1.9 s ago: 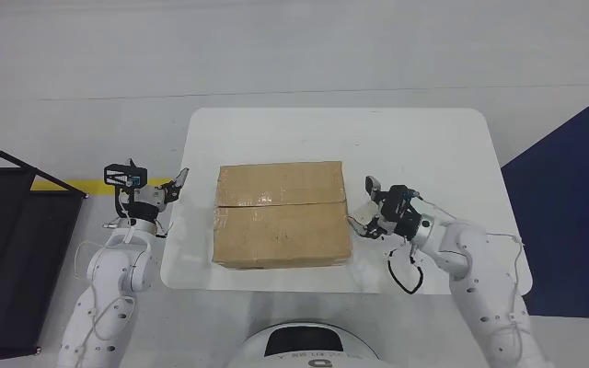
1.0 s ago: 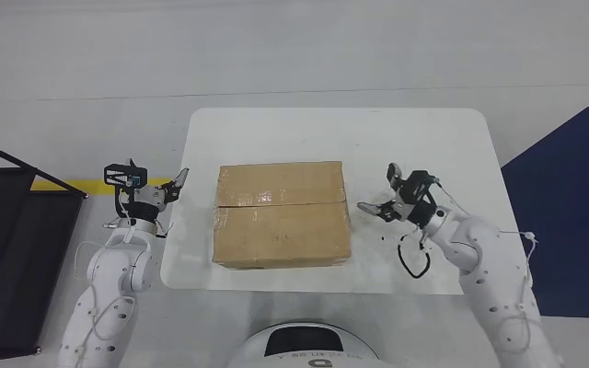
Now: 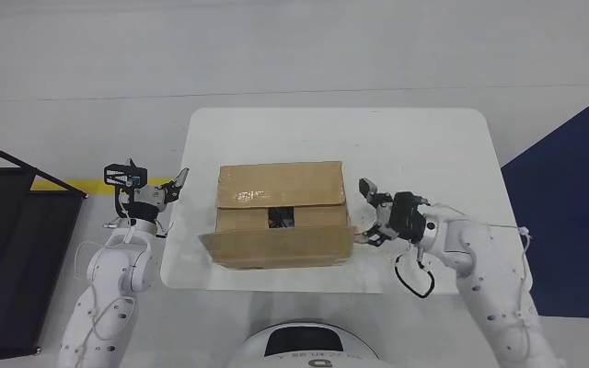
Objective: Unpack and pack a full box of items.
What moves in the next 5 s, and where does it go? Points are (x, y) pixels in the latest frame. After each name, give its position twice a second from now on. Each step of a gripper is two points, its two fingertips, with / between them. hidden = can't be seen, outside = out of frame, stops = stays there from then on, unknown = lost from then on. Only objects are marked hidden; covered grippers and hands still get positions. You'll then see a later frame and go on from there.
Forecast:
cardboard box: (281, 216) (283, 238) (283, 238) (283, 236) (283, 225) (283, 219) (283, 222) (283, 223) (283, 223) (283, 223) (290, 225)
robot's left gripper: (127, 161)/(188, 170) (127, 161)/(188, 170) (127, 161)/(188, 170) (127, 161)/(188, 170) (127, 161)/(188, 170) (127, 161)/(188, 170) (127, 161)/(188, 170) (206, 128)/(257, 165) (243, 145)/(282, 192) (270, 164)/(293, 215) (286, 170)/(313, 222)
robot's right gripper: (341, 239)/(357, 181) (344, 269)/(353, 207) (355, 236)/(381, 181) (340, 208)/(372, 162) (341, 172)/(386, 133) (324, 149)/(364, 117) (344, 171)/(378, 132) (382, 212)/(414, 173) stops

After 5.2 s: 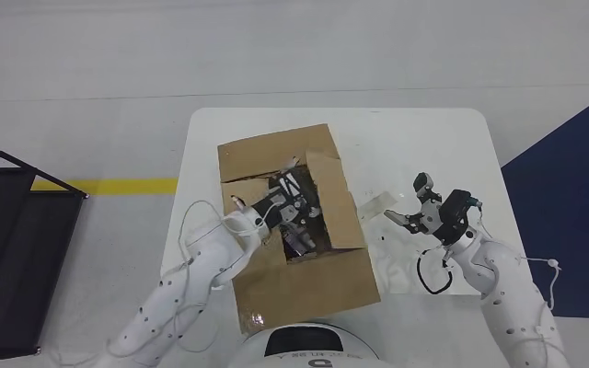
cardboard box: (294, 227) (300, 224) (303, 224) (304, 224) (304, 224) (304, 224) (312, 221) (321, 219) (331, 216) (321, 217) (320, 217)
white tube: (295, 226) (295, 226) hidden hidden (294, 224) (294, 224) (301, 222) (309, 220) (317, 217) stops
blue spray can: (294, 242) (294, 242) hidden hidden (294, 242) (294, 242) (300, 239) (307, 235) (315, 232) stops
robot's left gripper: (291, 155)/(327, 207) (341, 145)/(367, 202) (353, 146)/(378, 200) (309, 120)/(353, 167) (178, 155)/(237, 178) (168, 194)/(220, 213) (199, 190)/(246, 215) (212, 173)/(259, 198) (168, 177)/(217, 184) (131, 205)/(175, 200) (136, 203)/(180, 199)
robot's right gripper: (383, 213)/(416, 174) (383, 213)/(416, 174) (409, 198)/(449, 165) (363, 217)/(393, 164) (317, 221)/(335, 164) (305, 226)/(320, 172) (289, 232)/(302, 179) (286, 233)/(298, 175) (259, 233)/(272, 172) (241, 236)/(249, 180) (244, 230)/(255, 170)

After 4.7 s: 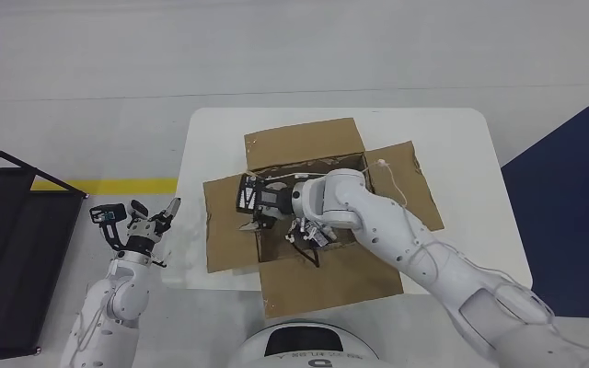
white tube: (317, 217) (317, 217) (317, 217) (317, 217) (317, 217) (317, 217) (317, 217) (316, 215) (314, 211) (330, 178) (333, 176)
robot's right gripper: (239, 233)/(249, 175) (243, 231)/(254, 172) (285, 239)/(305, 181) (292, 238)/(312, 181) (292, 238)/(312, 181) (298, 229)/(324, 184) (309, 220)/(324, 201) (310, 220)/(324, 203) (304, 207)/(311, 199) (320, 175)/(331, 167) (322, 172)/(334, 164)

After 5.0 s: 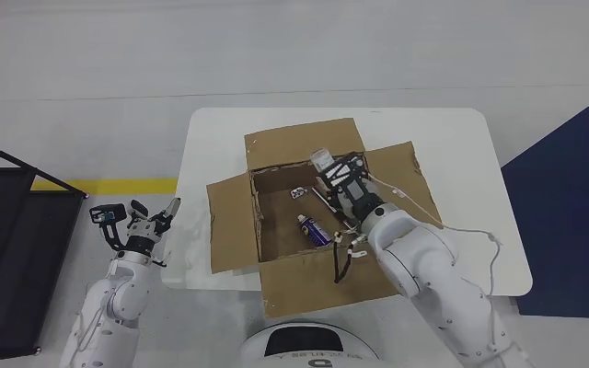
white tube: (333, 176) (448, 163) (455, 163) (458, 164) (458, 164) (464, 163) (480, 176) (491, 203) (479, 214) (477, 219) (477, 219)
robot's right gripper: (322, 172)/(334, 164) (438, 156)/(452, 153) (449, 158)/(463, 156) (449, 158)/(463, 156) (449, 158)/(463, 156) (449, 158)/(463, 156) (485, 167)/(498, 169) (484, 201)/(496, 205) (472, 211)/(483, 214) (458, 208)/(501, 217) (460, 182)/(511, 190)

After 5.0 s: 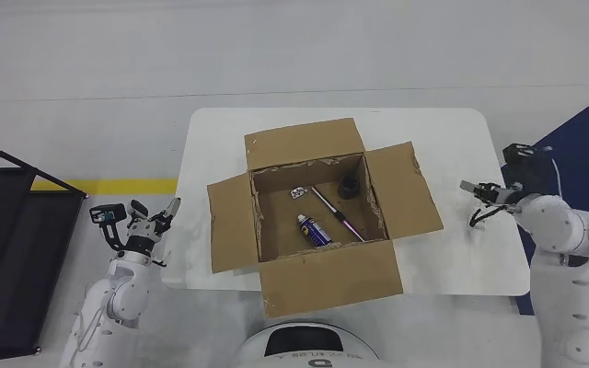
robot's right gripper: (460, 182)/(511, 190) (437, 178)/(478, 176) (391, 195)/(420, 156) (314, 244)/(337, 190) (316, 222)/(332, 198) (324, 220)/(338, 200) (328, 221)/(339, 205) (334, 218)/(342, 207) (337, 210)/(337, 209) (337, 204)/(337, 203) (335, 203)/(339, 198)

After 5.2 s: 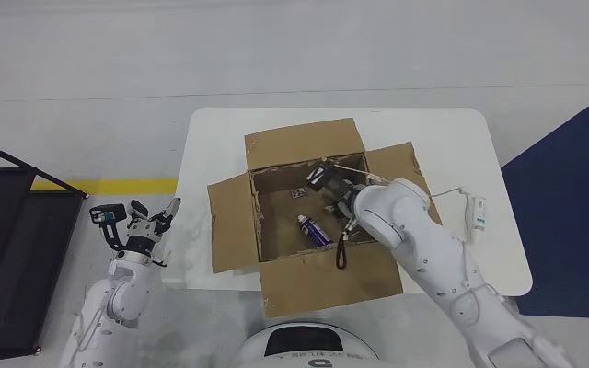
metal rod: (339, 215) (339, 215) (339, 215) (341, 202) (381, 170) (448, 150) (465, 157) (458, 183) (451, 209) (447, 211) (444, 213)
robot's right gripper: (326, 209)/(348, 185) (331, 223)/(356, 196) (344, 219)/(356, 205) (344, 205)/(345, 204) (373, 151)/(374, 151) (429, 144)/(430, 144) (501, 159)/(502, 159) (469, 200)/(470, 200) (448, 203)/(449, 203) (437, 205)/(449, 206) (438, 195)/(459, 196)

